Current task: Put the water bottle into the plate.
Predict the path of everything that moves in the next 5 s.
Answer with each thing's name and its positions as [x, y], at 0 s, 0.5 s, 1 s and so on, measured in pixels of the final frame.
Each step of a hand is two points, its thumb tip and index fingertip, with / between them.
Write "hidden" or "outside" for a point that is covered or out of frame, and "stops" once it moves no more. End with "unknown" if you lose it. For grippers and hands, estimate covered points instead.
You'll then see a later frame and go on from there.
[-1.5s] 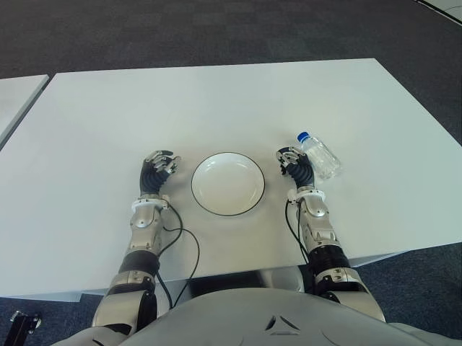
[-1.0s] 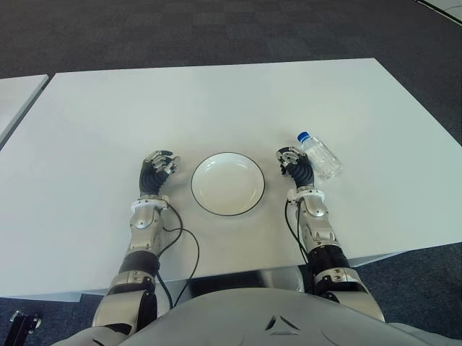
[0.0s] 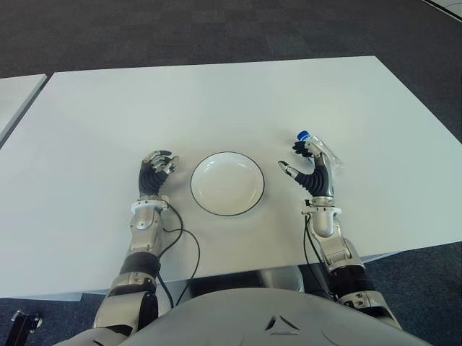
clear water bottle with blue cap: [320, 156] [320, 156] [320, 156] [314, 150] [308, 144] [305, 141] [302, 143] [304, 143] [303, 143] [303, 142] [297, 141]
right robot hand: [279, 162]/[295, 143] [286, 155]/[316, 130] [293, 148]/[337, 118] [290, 148]/[327, 121] [288, 148]/[317, 125] [287, 149]/[311, 127] [288, 152]/[313, 132] [289, 153]/[315, 133] [289, 153]/[315, 133] [289, 153]/[314, 133] [284, 153]/[309, 134]

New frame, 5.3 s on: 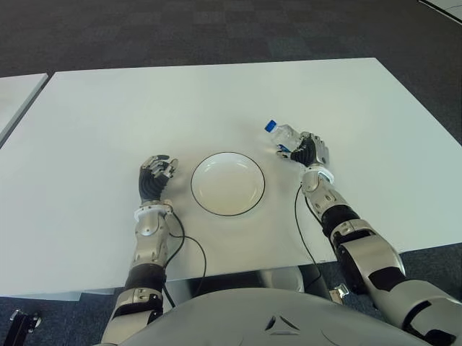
clear water bottle with blue cap: [290, 141] [276, 146] [251, 154] [234, 169] [224, 187] [220, 195] stops
right robot hand: [277, 153]/[302, 134] [263, 159]/[289, 139] [242, 171]/[259, 142] [231, 188]/[239, 154] [226, 205]/[225, 170] [227, 213]/[220, 177] [227, 212]/[217, 177] [226, 213]/[209, 170] [222, 214]/[208, 170] [219, 213]/[209, 167] [216, 210]/[212, 160]

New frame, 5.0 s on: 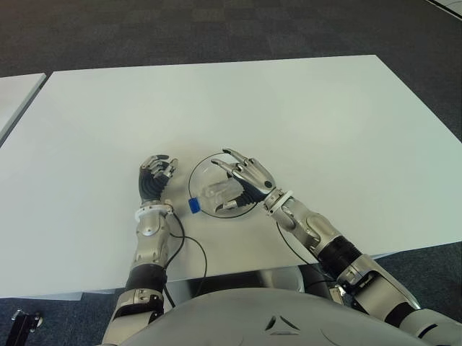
right robot hand: [216, 210]/[212, 160] [215, 205]/[217, 151] [214, 201]/[220, 145] [216, 199]/[222, 143] [231, 173]/[254, 124] [256, 164]/[281, 127] [265, 161]/[286, 135] [263, 161]/[280, 140] [271, 152]/[276, 143] [271, 150]/[273, 144] [271, 149]/[270, 144]

